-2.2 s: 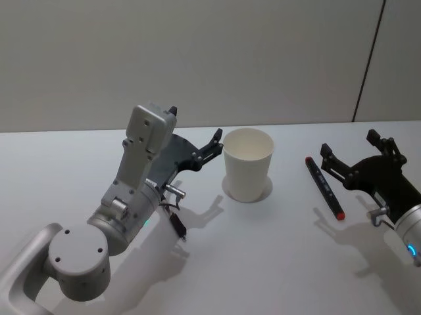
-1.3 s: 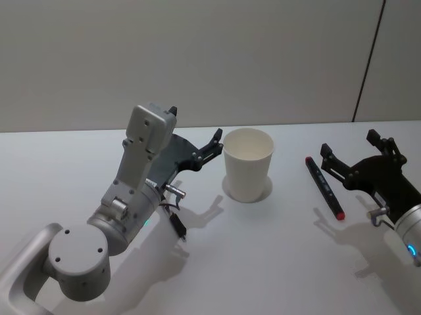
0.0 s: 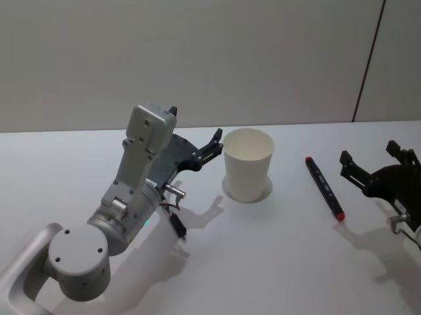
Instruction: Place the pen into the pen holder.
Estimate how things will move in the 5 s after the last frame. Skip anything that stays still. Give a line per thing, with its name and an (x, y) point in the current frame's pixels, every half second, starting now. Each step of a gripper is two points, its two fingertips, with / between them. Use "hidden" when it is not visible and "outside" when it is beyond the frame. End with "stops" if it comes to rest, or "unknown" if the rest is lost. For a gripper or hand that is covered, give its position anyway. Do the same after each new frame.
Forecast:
robot's right gripper: (343, 153)/(388, 142) (347, 151)/(392, 142) (346, 155)/(391, 149) (334, 163)/(379, 157) (323, 166)/(367, 161) (314, 170)/(355, 164) (302, 175)/(341, 167) (296, 180)/(335, 172) (296, 182)/(328, 176) (299, 182)/(323, 177) (301, 182)/(322, 178)

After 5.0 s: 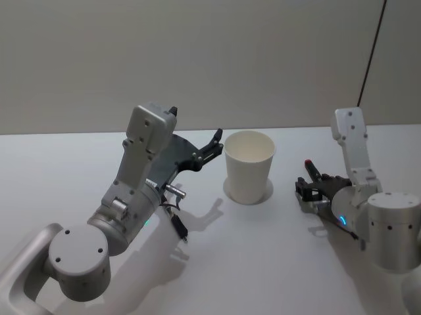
black marker with red ends: (325, 191) (327, 191) (327, 190) (325, 181) (323, 160) (320, 120) (310, 92) (291, 82) (272, 75) (260, 80) (248, 85)
robot's right gripper: (301, 182)/(322, 178) (310, 179)/(326, 178) (317, 178)/(325, 177) (314, 174)/(322, 173) (312, 147)/(320, 145) (310, 109)/(318, 106) (307, 69)/(316, 66) (282, 52)/(292, 47) (261, 69)/(269, 64) (245, 74)/(253, 69) (234, 78)/(242, 73)

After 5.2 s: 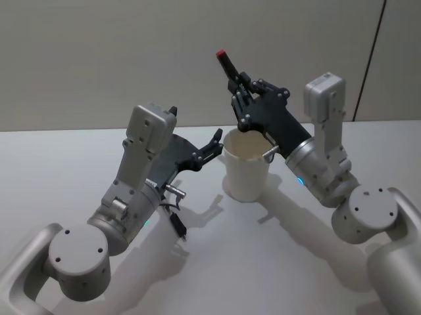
black marker with red ends: (243, 87) (247, 136) (250, 165) stops
robot's right gripper: (231, 80)/(239, 75) (222, 86)/(235, 78) (211, 93)/(241, 74) (210, 93)/(248, 69) (232, 79)/(273, 56) (270, 70)/(315, 52) (302, 78)/(349, 62) (309, 92)/(356, 77) (321, 129)/(367, 114) (324, 146)/(368, 132) (324, 146)/(368, 132)

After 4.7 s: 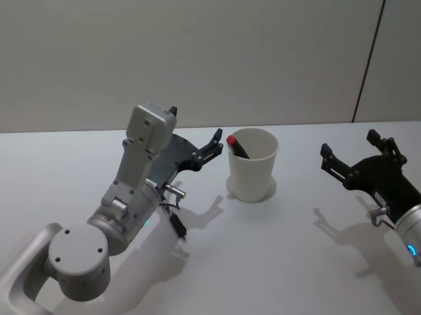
robot's left gripper: (175, 111)/(217, 132) (174, 113)/(216, 135) (162, 123)/(206, 144) (150, 138)/(195, 159) (152, 154)/(196, 173) (159, 171)/(202, 187) (157, 188)/(199, 200) (156, 197)/(198, 207) (157, 201)/(199, 210) (154, 204)/(196, 212) (151, 208)/(193, 215)

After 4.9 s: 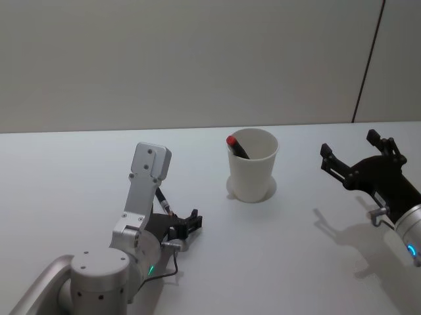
black pen with silver tip: (168, 211) (168, 211) (171, 210) (173, 210) (172, 204) (164, 186) (150, 153) (142, 125) (153, 112) (187, 119) (222, 126)
robot's left gripper: (151, 207)/(193, 215) (152, 209)/(190, 215) (161, 210)/(180, 214) (166, 212)/(173, 214) (166, 211)/(173, 212) (159, 190)/(166, 191) (144, 159)/(151, 159) (128, 128)/(135, 128) (137, 112)/(145, 113) (168, 112)/(175, 115) (210, 125)/(216, 130)

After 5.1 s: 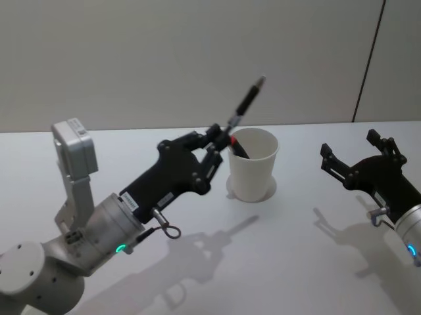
black pen with silver tip: (229, 127) (265, 152) (293, 170) (298, 174) stops
robot's left gripper: (220, 129)/(226, 134) (265, 157)/(270, 163) (285, 169)/(290, 176) (291, 173)/(295, 180) stops
robot's right gripper: (324, 146)/(368, 132) (324, 146)/(368, 132) (324, 146)/(368, 132) (322, 148)/(366, 133) (329, 159)/(370, 142) (338, 176)/(374, 157) (341, 182)/(370, 166) (341, 173)/(360, 164) (329, 165)/(347, 163) (310, 160)/(333, 159) (298, 153)/(322, 152)

